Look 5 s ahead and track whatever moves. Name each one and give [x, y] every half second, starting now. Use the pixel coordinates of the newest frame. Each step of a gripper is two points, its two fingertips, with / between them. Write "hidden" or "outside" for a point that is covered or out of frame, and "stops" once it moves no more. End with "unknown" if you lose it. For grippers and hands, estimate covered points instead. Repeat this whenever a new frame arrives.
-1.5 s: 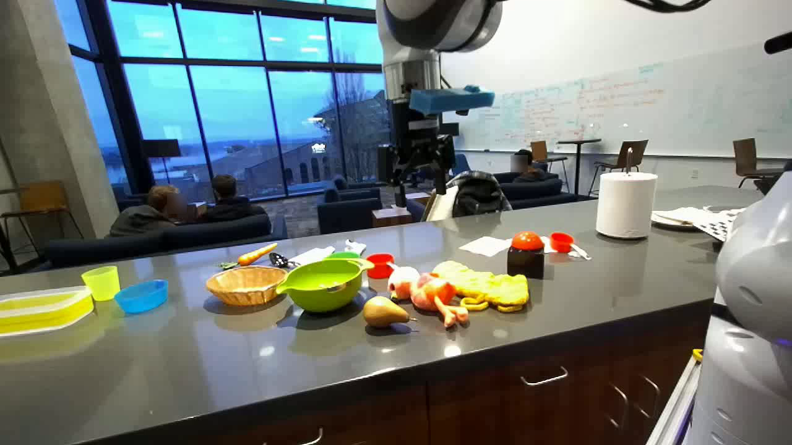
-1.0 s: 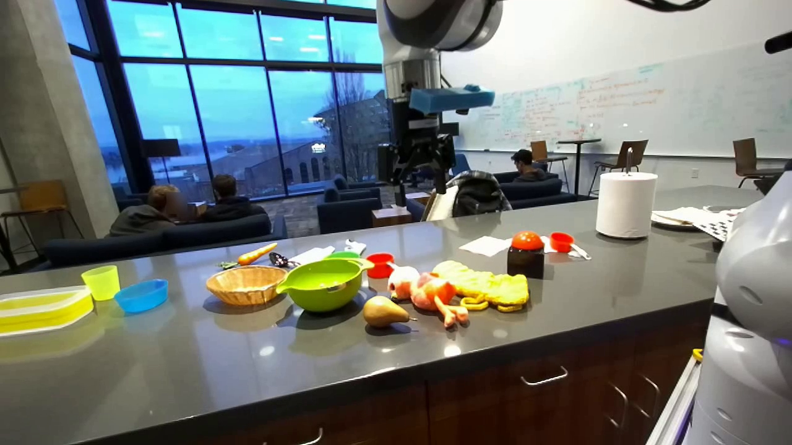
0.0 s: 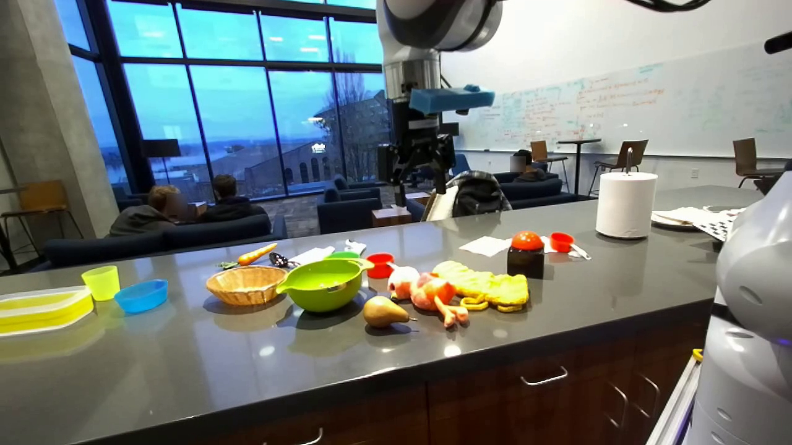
gripper: [438, 196]/[401, 207] [438, 196]/[401, 207] [438, 196]/[401, 207] [438, 197]/[401, 208] [435, 213]/[399, 225] [410, 244]/[375, 252] [405, 252]/[371, 260] [408, 264]/[375, 273] [410, 284]/[378, 292] [400, 295]/[368, 300] [393, 300]/[361, 305]

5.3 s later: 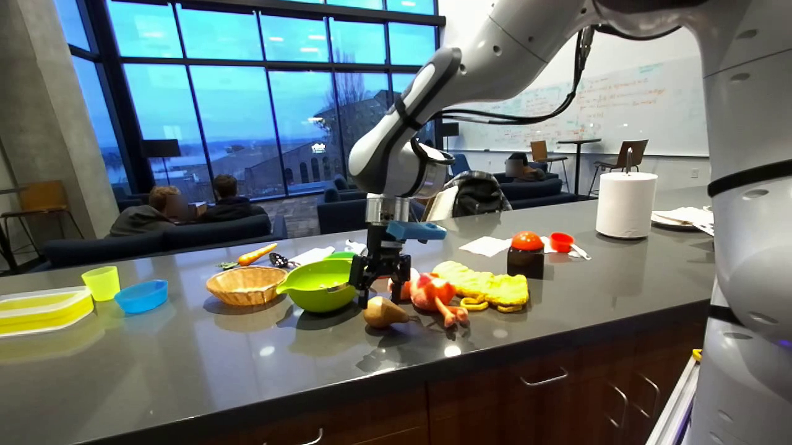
brown pear: [384, 313] [384, 313] [384, 313] [384, 313] [382, 313] [379, 313] [372, 312] [364, 311] stops
gripper: [393, 303]/[363, 308] [399, 301]/[371, 306] [402, 307]/[375, 312] [401, 312]/[375, 317] [395, 320]/[378, 323] [393, 321]/[379, 323] [389, 316]/[376, 318] [384, 308]/[373, 309] [379, 307]/[376, 307] [387, 304]/[368, 307] [387, 297]/[358, 301]

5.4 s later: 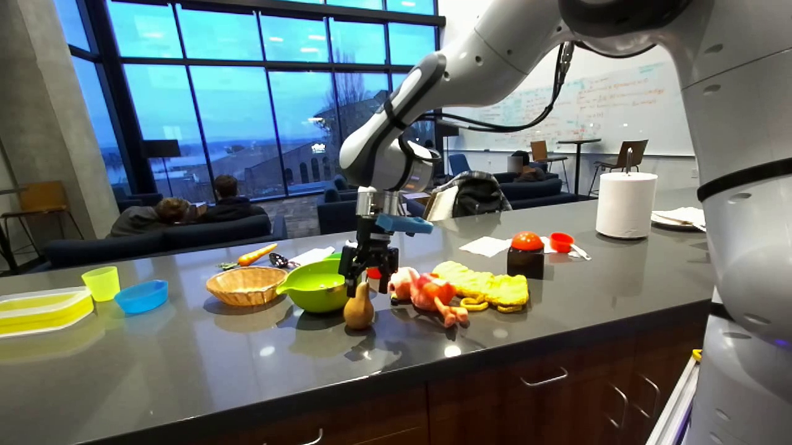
gripper: [381, 294]/[352, 297] [372, 295]/[342, 298] [366, 301]/[337, 303] [359, 304]/[343, 306] [359, 303]/[343, 305] [360, 299]/[344, 300] [368, 279]/[351, 281] [376, 281]/[349, 284] [383, 295]/[349, 297] [413, 287]/[380, 296] [420, 292]/[386, 303]

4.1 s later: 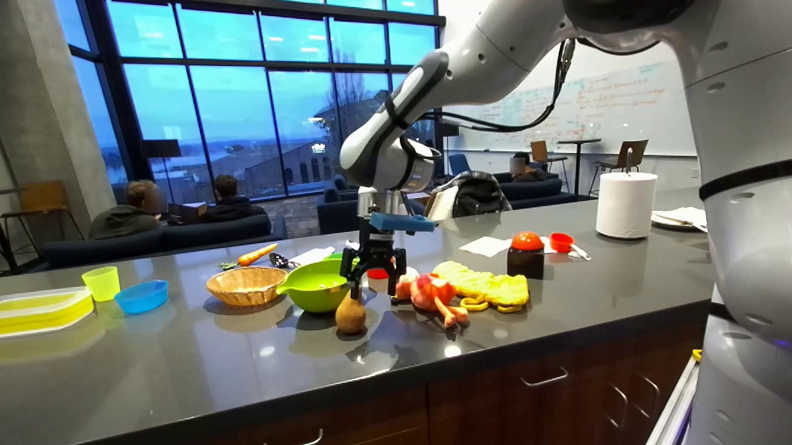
gripper: [389, 296]/[355, 299] [415, 287]/[381, 296] [424, 291]/[390, 304] [427, 282]/[396, 296] [427, 269]/[399, 282] [428, 270]/[400, 282] [429, 277]/[402, 289] [428, 283]/[401, 293] [420, 291]/[408, 295] [416, 291]/[409, 294] [408, 285]/[403, 287]

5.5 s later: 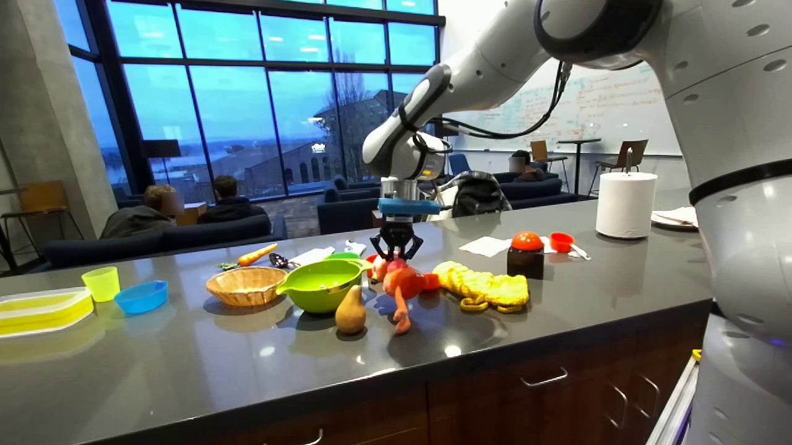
pink and red plush pig: [396, 281] [400, 272] [413, 272] [432, 275] [445, 277] [455, 279] [465, 281] [472, 284] [477, 290] [481, 295] [481, 294]
gripper: [397, 276]/[392, 276] [399, 265]/[394, 264] [414, 263]/[409, 262] [437, 271]/[432, 269] [451, 275]/[446, 273] [460, 275]/[455, 273] [470, 278]/[464, 277] [480, 281]/[475, 280] [484, 281]/[472, 279] [484, 275]/[452, 272] [462, 267]/[424, 265]

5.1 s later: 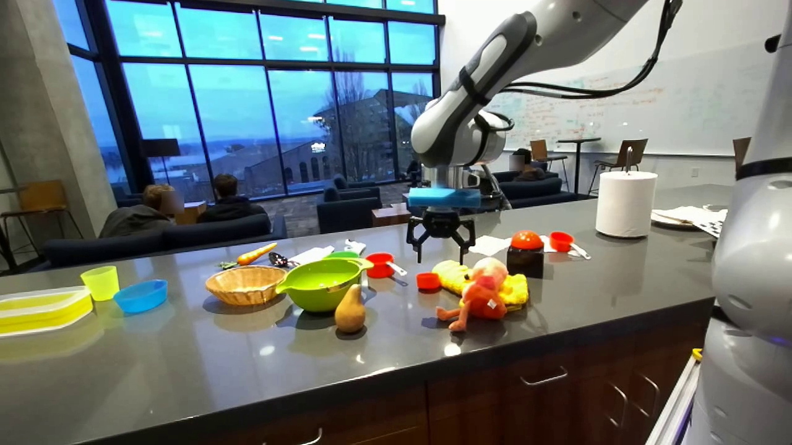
gripper: [459, 266]/[421, 264] [437, 261]/[403, 260] [432, 261]/[400, 262] [434, 261]/[404, 262] [435, 265]/[405, 267] [438, 268]/[408, 270] [437, 271]/[408, 272] [433, 269]/[404, 268] [428, 273]/[399, 269] [435, 274]/[406, 269] [439, 277]/[411, 272]

